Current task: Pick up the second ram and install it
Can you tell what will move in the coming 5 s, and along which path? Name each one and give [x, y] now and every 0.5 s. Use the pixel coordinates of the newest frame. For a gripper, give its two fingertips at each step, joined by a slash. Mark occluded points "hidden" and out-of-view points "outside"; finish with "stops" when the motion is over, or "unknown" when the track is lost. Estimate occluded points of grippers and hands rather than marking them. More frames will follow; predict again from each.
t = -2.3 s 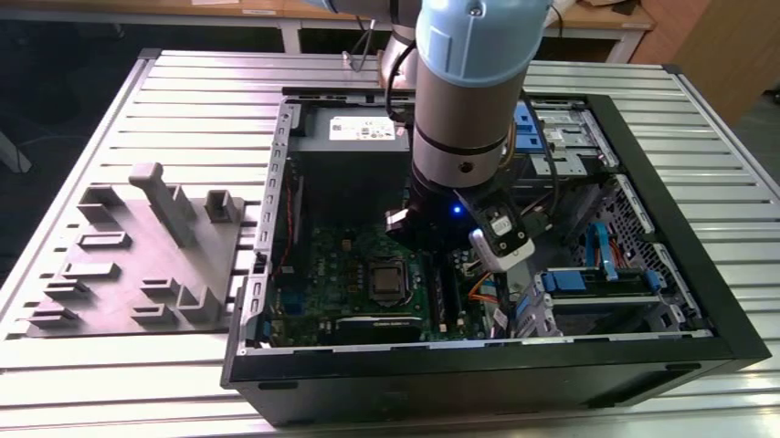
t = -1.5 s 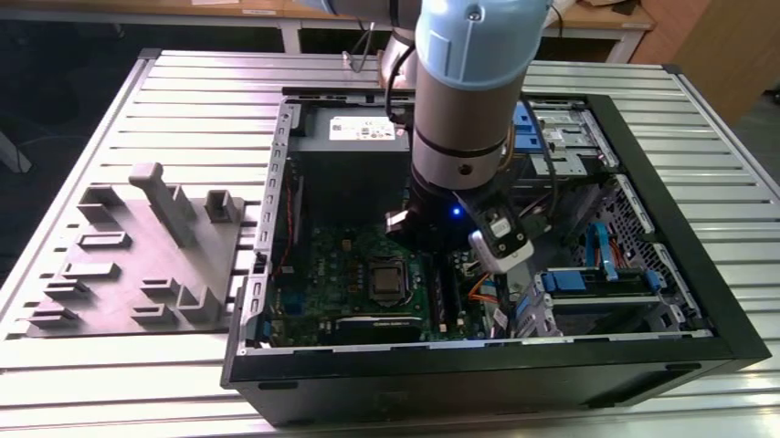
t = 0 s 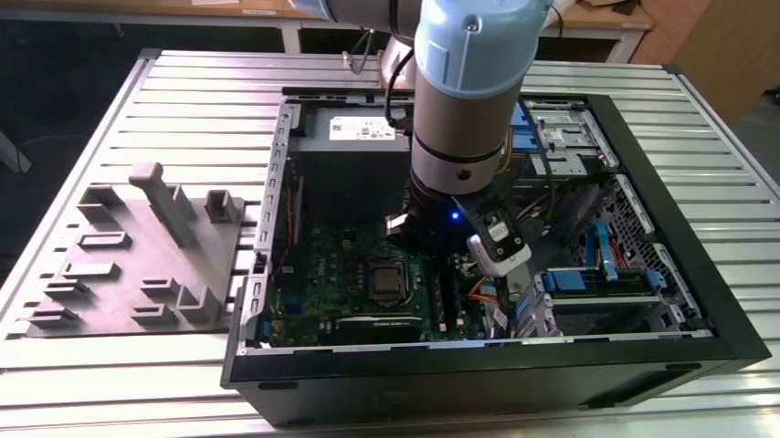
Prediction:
gripper: [438, 268]/[437, 268] [438, 268]/[437, 269] [439, 268]/[436, 269] [443, 268]/[431, 269] [444, 264]/[433, 264] [447, 256]/[435, 256] [449, 249]/[437, 250] [450, 249]/[437, 250] stops

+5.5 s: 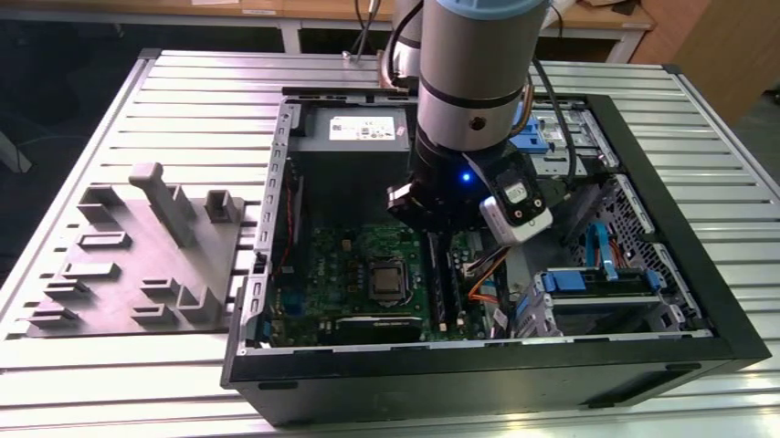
gripper: [444, 249]/[443, 249] [444, 249]/[443, 249] [443, 248]/[443, 248] [443, 247]/[443, 247] [442, 245]/[442, 245] [442, 242]/[441, 242] [441, 241]/[441, 241] [442, 241]/[441, 241] [441, 237]/[441, 237] stops

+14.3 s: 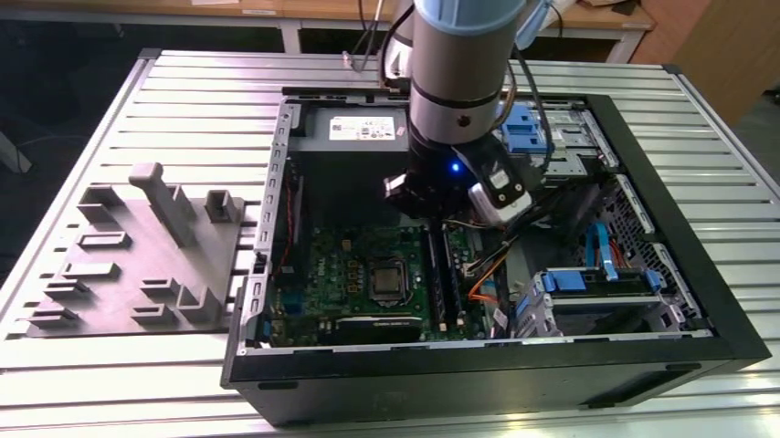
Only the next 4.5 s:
gripper: [436, 232]/[436, 233] [438, 245]/[438, 245] [440, 259]/[440, 259] [441, 272]/[441, 272] [442, 281]/[442, 281] [443, 288]/[443, 288] [443, 291]/[443, 291] stops

